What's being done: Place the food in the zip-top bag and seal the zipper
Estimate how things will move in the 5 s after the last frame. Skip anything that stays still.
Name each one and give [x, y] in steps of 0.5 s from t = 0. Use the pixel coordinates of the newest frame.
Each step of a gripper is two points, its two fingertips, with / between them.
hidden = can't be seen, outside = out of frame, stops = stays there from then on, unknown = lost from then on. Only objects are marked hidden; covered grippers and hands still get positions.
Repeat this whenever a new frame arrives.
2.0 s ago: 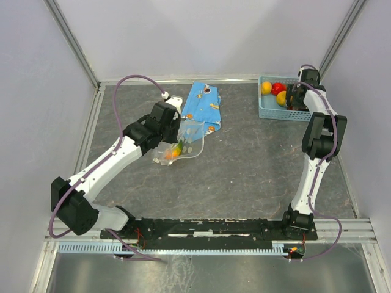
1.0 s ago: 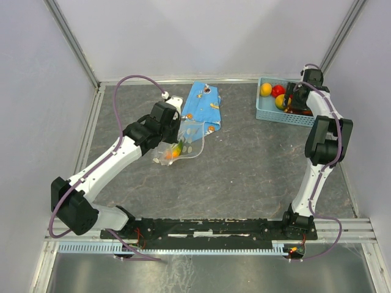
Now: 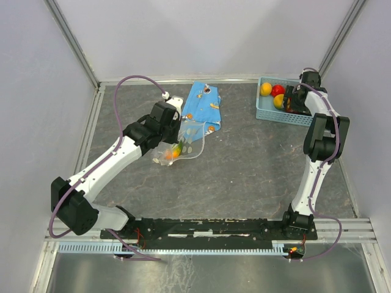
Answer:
dark maroon fruit: [293, 107] [293, 107] [292, 104] [286, 100] [258, 108] [225, 121] [195, 135] [189, 139] [188, 139] [187, 144] [186, 148]
robot's right gripper: [283, 109]/[301, 113] [283, 109]/[300, 113] [284, 102]/[301, 106] [281, 96]/[296, 102] [250, 103]/[265, 106] [220, 118]/[233, 116] [187, 140]/[197, 131] [181, 145]/[193, 137] [181, 138]/[195, 133] [182, 137]/[197, 131] [198, 139]/[213, 133]

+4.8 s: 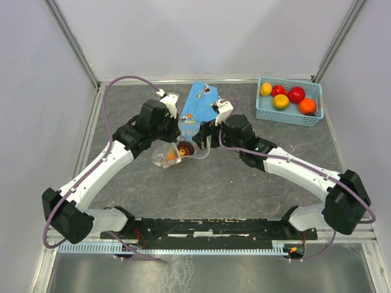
clear zip-top bag: [181, 145] [181, 145] [183, 142] [190, 138] [196, 137] [189, 138] [182, 139] [178, 139] [177, 135] [176, 135] [174, 137]
dark maroon fruit: [186, 148] [186, 148] [187, 147] [191, 145] [195, 145] [186, 146] [178, 146] stops
orange-green mango: [172, 154] [173, 154] [177, 153] [187, 153] [193, 154] [178, 152] [164, 151] [164, 150] [168, 149] [168, 147] [167, 145]
robot's left gripper: [180, 133]/[180, 133] [180, 133]/[180, 133] [178, 132]/[178, 132] [179, 131]/[179, 131] [180, 131]/[180, 131] [175, 128]/[175, 128] [168, 125]/[168, 125] [165, 117]/[165, 117] [165, 119]/[165, 119] [166, 117]/[166, 117] [163, 122]/[163, 122]
robot's right gripper: [193, 137]/[209, 130] [202, 148]/[212, 145] [203, 143]/[203, 143] [209, 131]/[209, 131] [217, 128]/[217, 128] [214, 134]/[214, 134] [207, 136]/[207, 136] [202, 137]/[205, 137] [211, 125]/[224, 121] [237, 111]/[256, 109] [258, 106]/[279, 107]

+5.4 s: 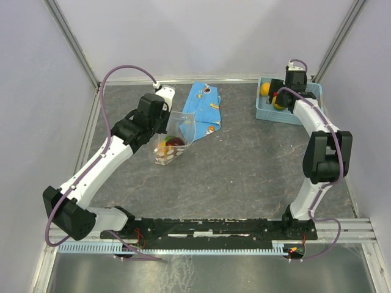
yellow-green citrus fruit: [280, 102] [279, 103] [277, 103] [276, 102] [281, 98] [273, 101] [251, 108] [225, 116] [197, 125] [180, 131] [180, 130]
orange-green mango: [164, 146] [162, 145] [161, 142] [159, 141] [158, 141] [158, 140] [160, 140] [161, 141] [161, 142] [160, 144] [160, 146]
robot's left gripper: [163, 121]/[163, 121] [159, 119]/[159, 119] [156, 117]/[156, 117] [157, 118]/[157, 118] [161, 119]/[161, 119] [163, 119]/[163, 119] [166, 120]/[166, 120] [170, 121]/[170, 121] [171, 122]/[171, 122] stops
robot's right gripper: [270, 100]/[290, 103] [270, 98]/[288, 101] [271, 97]/[289, 101] [270, 100]/[285, 104] [274, 97]/[290, 100] [267, 97]/[284, 100] [244, 105]/[262, 104] [205, 123]/[219, 113] [178, 142]/[188, 127] [174, 136]/[185, 123] [170, 128]/[184, 116]

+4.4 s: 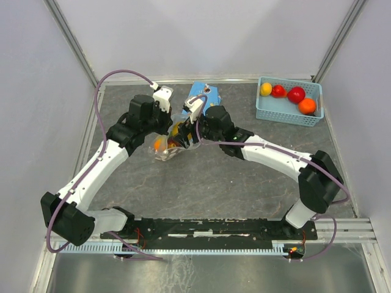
robot's right gripper: [174, 137]/[185, 124] [171, 129]/[184, 117] [170, 126]/[186, 114] [179, 126]/[195, 114] [199, 136]/[215, 127] [222, 124]/[241, 119] [254, 102]/[275, 101] [284, 99]/[305, 101] [291, 104]/[310, 103] [293, 107]/[311, 103] [298, 108]/[312, 104]

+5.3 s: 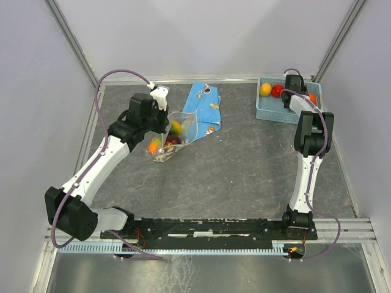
orange: [309, 100] [308, 101] [306, 103] [304, 106] [303, 106] [301, 106] [300, 104] [295, 100] [274, 102] [249, 107] [217, 117]
red apple: hidden hidden [292, 94] [292, 94] [291, 93] [292, 92] [293, 92] hidden [303, 100] stops
robot's right gripper: [299, 108]/[309, 106] [297, 106]/[308, 104] [298, 98]/[317, 97] [292, 103]/[311, 101] [289, 105]/[305, 103] [289, 107]/[306, 105] [291, 105]/[306, 104] [289, 96]/[305, 96] [264, 99]/[279, 98] [238, 106]/[253, 103] [205, 119]/[218, 112]

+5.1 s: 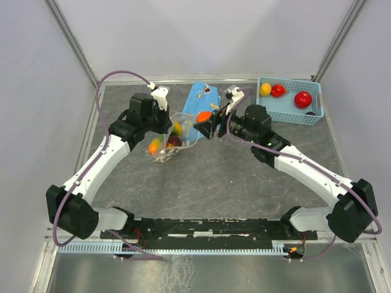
clear zip-top bag: [174, 137] [173, 137] [173, 138] [173, 138] [174, 138] [175, 137] [174, 136] [175, 135] [179, 133] [180, 131] [177, 134]
dark maroon fruit: [173, 143] [173, 143] [175, 142] [175, 141] [174, 142] [174, 142] hidden hidden hidden [184, 135] [178, 139]
orange: [206, 120] [186, 129] [185, 129] [184, 130] [181, 139] [181, 139] [178, 141] [176, 143] [175, 146] [170, 148] [162, 149]
orange-green mango: [155, 146] [155, 146] [156, 146] [156, 147] [156, 147] [155, 147] [157, 147] [159, 148] [168, 152] [171, 155] [163, 156]
robot's left gripper: [172, 124]/[172, 124] [173, 124]/[173, 124] [173, 124]/[173, 124] [173, 124]/[173, 124] [173, 124]/[173, 124] [173, 124]/[173, 124] [173, 124]/[173, 124] [170, 122]/[170, 122] [168, 122]/[168, 122] [165, 119]/[165, 119] [162, 121]/[162, 121]
robot's right gripper: [195, 125]/[206, 117] [176, 135]/[186, 126] [175, 132]/[187, 126] [175, 130]/[189, 123] [178, 129]/[193, 122] [196, 130]/[208, 127] [196, 139]/[198, 139] [189, 131]/[189, 131] [201, 123]/[201, 123] [199, 124]/[199, 124] [198, 127]/[202, 126]

